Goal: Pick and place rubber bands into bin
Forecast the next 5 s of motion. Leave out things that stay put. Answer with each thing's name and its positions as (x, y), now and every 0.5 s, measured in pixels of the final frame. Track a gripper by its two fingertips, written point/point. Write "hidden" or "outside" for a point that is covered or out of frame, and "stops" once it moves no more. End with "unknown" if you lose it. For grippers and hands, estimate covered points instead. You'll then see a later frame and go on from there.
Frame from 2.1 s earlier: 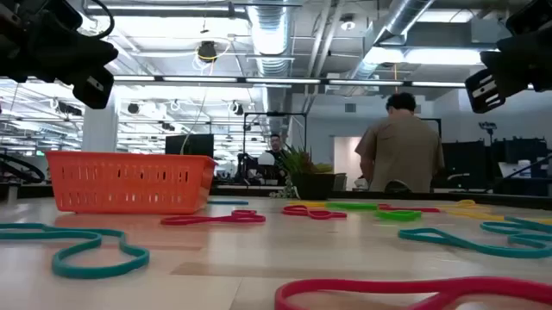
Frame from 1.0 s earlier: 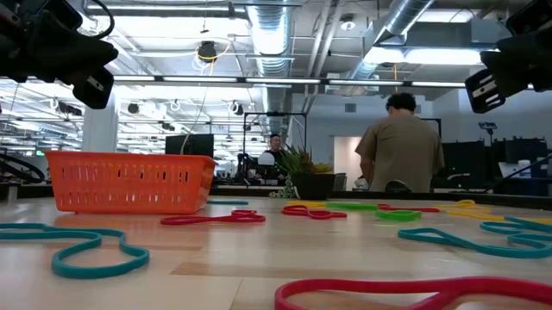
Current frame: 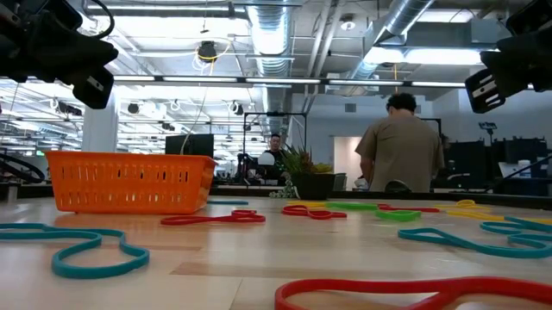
robot's left gripper: (114, 56)/(112, 53) (114, 56)/(112, 53) (114, 56)/(112, 53) (120, 54)/(118, 52) (119, 59)/(117, 57) (125, 63)/(123, 61) (122, 58)/(120, 56) (121, 63)/(119, 61) (141, 70)/(141, 69) (137, 40)/(137, 39) (137, 43)/(137, 42)
robot's right gripper: (498, 49)/(484, 59) (498, 49)/(484, 59) (498, 49)/(484, 59) (498, 50)/(484, 59) (498, 49)/(484, 59) (498, 49)/(483, 59) (498, 43)/(483, 52) (473, 10)/(464, 14) (430, 9)/(427, 16) (372, 63)/(372, 66) (348, 89)/(349, 89)

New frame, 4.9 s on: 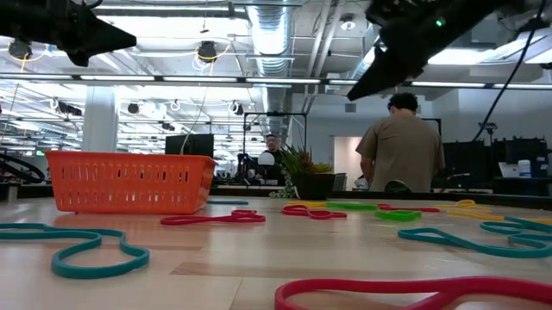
yellow rubber band: (462, 206) (462, 206) (462, 206) (462, 206) (455, 203) (436, 197) (417, 190) (331, 170) (201, 140) hidden hidden
robot's left gripper: (137, 43)/(137, 42) (137, 43)/(137, 42) (137, 44)/(137, 43) (137, 46)/(137, 45) (137, 46)/(137, 46) (136, 51)/(136, 51) (136, 51)/(136, 50) (136, 51)/(137, 50) (136, 53)/(136, 52) stops
robot's right gripper: (347, 97)/(348, 97) (348, 86)/(350, 87) (427, 151)/(431, 150) (465, 189)/(469, 186) (463, 194)/(467, 191) (471, 211)/(474, 208) (424, 192)/(425, 192) (288, 117)/(288, 117) (179, 81)/(179, 81) (174, 103)/(174, 103) (184, 115)/(192, 120)

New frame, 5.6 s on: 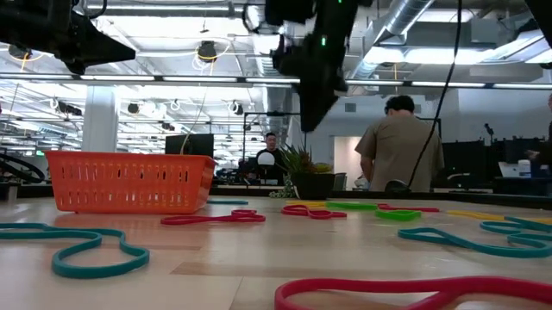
yellow rubber band: (308, 204) (308, 204) (308, 204) (307, 203) (304, 204) (304, 204) (304, 204) (304, 204) (303, 198) (253, 156) (211, 125)
robot's left gripper: (136, 56)/(136, 56) (136, 56)/(136, 56) (136, 56)/(136, 56) (136, 56)/(136, 55) (135, 40)/(134, 39) (135, 53)/(135, 52) (134, 56)/(134, 55) (135, 56)/(134, 55) (135, 56)/(134, 55) (136, 44)/(136, 43) (147, 74)/(140, 68)
robot's right gripper: (305, 135)/(309, 135) (315, 188)/(320, 188) (320, 204)/(326, 203) (305, 202)/(306, 202) (235, 137)/(235, 137) (320, 169)/(323, 169) (317, 202)/(328, 200) (315, 213)/(324, 211) (313, 209)/(313, 209) (244, 124)/(244, 124) (192, 78)/(192, 78)

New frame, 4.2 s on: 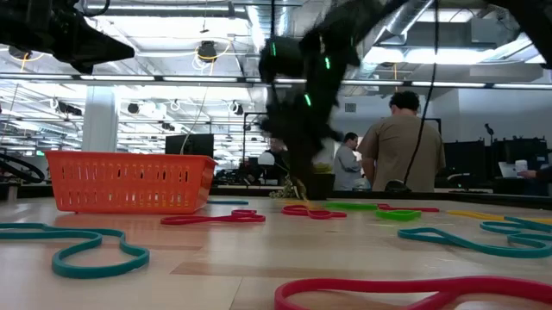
yellow rubber band: (303, 195) (219, 131) (205, 121) (191, 111) (177, 101) (159, 100) (141, 99) hidden hidden hidden hidden
robot's left gripper: (135, 54)/(135, 53) (139, 55)/(137, 53) (157, 59)/(150, 49) (168, 62)/(161, 55) (166, 53)/(165, 52) (164, 58)/(164, 58) (154, 83)/(154, 83) (168, 113)/(166, 111) (141, 79)/(126, 67) outside outside
robot's right gripper: (288, 177)/(288, 177) (213, 101)/(213, 101) (187, 71)/(187, 71) (179, 55)/(179, 55) (180, 56)/(180, 56) (188, 72)/(190, 75) (190, 77)/(195, 82) (194, 82)/(199, 87) (192, 79)/(197, 85) stops

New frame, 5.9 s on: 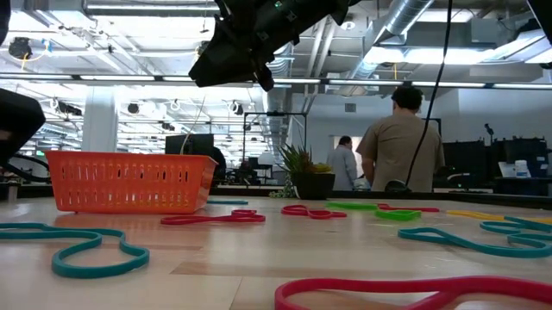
yellow rubber band: hidden hidden hidden hidden (158, 102) (169, 150) hidden hidden hidden hidden hidden
robot's left gripper: outside outside outside (125, 11)/(125, 11) (169, 107)/(169, 107) (172, 143)/(171, 145) (149, 92)/(137, 86) (108, 21)/(101, 14) (98, 75)/(92, 69) (90, 73)/(80, 65) (94, 71)/(84, 64)
robot's right gripper: (191, 77)/(196, 83) (191, 77)/(196, 83) (191, 77)/(196, 83) (191, 77)/(196, 83) (191, 77)/(196, 83) (191, 78)/(197, 84) (190, 76)/(195, 82) (207, 54)/(211, 64) (379, 107)/(383, 109) (470, 107)/(471, 105) (439, 149)/(444, 151)

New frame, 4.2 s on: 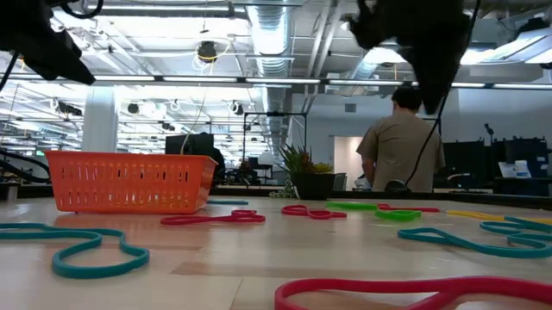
yellow rubber band: (500, 217) (500, 217) (500, 217) (500, 217) (463, 195) (369, 139) (295, 125) (232, 140) (179, 145) (180, 145) hidden
robot's left gripper: (92, 79)/(85, 72) (93, 71)/(84, 64) (94, 71)/(84, 64) (94, 71)/(84, 64) (94, 71)/(84, 64) (97, 70)/(88, 63) (100, 69)/(92, 63) (101, 69)/(93, 64) (101, 70)/(92, 65) (100, 70)/(92, 65) (87, 74)/(76, 68)
robot's right gripper: (430, 118)/(433, 116) (459, 110)/(463, 110) (457, 174)/(461, 174) (503, 224)/(506, 221) (502, 234)/(506, 232) (402, 151)/(402, 151) outside (160, 98)/(160, 98) (172, 113)/(172, 113) (178, 117)/(180, 119) (179, 122)/(191, 128)

